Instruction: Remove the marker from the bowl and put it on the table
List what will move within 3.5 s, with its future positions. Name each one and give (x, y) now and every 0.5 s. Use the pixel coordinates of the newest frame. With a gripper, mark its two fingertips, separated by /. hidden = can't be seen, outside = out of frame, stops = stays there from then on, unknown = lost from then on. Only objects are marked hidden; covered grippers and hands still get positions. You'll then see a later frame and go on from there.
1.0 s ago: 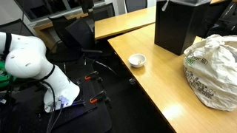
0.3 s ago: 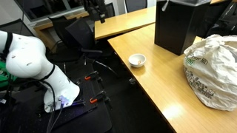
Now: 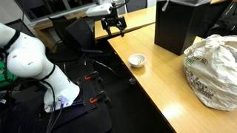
marker with orange cap: (139, 62) (139, 62) (139, 62) (139, 62) (139, 62) (139, 60) (138, 56) (137, 51)
gripper: (123, 36)/(111, 36) (136, 51)/(124, 52) (143, 56)/(132, 58) (143, 60)/(134, 62) (141, 63)/(138, 63) (139, 59)/(138, 59) (135, 46)/(134, 46) (134, 49)/(133, 50)

